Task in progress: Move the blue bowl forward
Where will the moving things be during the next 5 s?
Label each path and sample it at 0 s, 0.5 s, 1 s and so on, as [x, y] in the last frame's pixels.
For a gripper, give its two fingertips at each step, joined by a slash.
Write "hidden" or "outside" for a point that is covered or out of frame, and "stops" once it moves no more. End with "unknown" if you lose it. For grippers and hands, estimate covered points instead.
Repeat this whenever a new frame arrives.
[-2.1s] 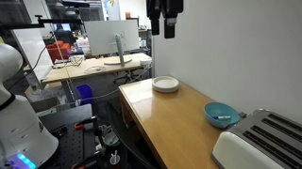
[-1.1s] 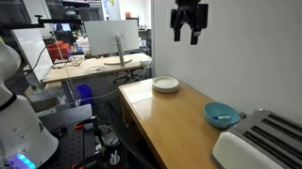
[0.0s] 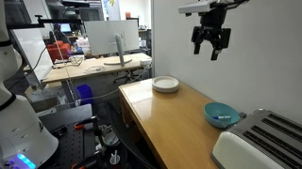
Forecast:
blue bowl: [221, 115] [221, 115] [221, 115] [221, 115] [221, 115] [221, 115] [222, 115] [218, 113] [213, 110] [211, 109] [206, 105]
white marker with blue cap: [221, 117] [221, 117] [221, 117] [221, 117] [221, 117] [221, 117] [222, 117] [216, 113] [212, 110] [211, 109] [205, 106]
gripper: [214, 60]/[197, 54] [209, 80]/[200, 70] [196, 90]/[195, 79] [196, 104]/[198, 93] [200, 117]/[205, 106] [203, 121]/[210, 111] [209, 122]/[212, 116] [211, 120]/[212, 119] [207, 115]/[207, 114] [207, 115]/[207, 115] [202, 111]/[202, 111]

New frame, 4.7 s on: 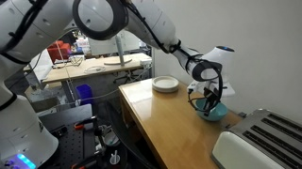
blue bowl: [211, 109] [204, 103] [198, 102] [188, 106] [175, 105] [167, 101] [163, 95] [166, 100] [169, 100] stops
white marker with blue cap: [210, 109] [203, 104] [198, 102] [188, 107] [175, 105] [167, 102] [164, 97] [167, 101] [169, 101] stops
gripper: [206, 115]/[207, 115] [199, 108]/[199, 108] [194, 107]/[194, 107] [181, 111]/[181, 111] [167, 109]/[167, 109] [157, 110]/[158, 109] [152, 99]/[153, 99] [159, 108]/[160, 107] [165, 106]/[165, 106] [165, 107]/[166, 102] [166, 103]/[168, 94]

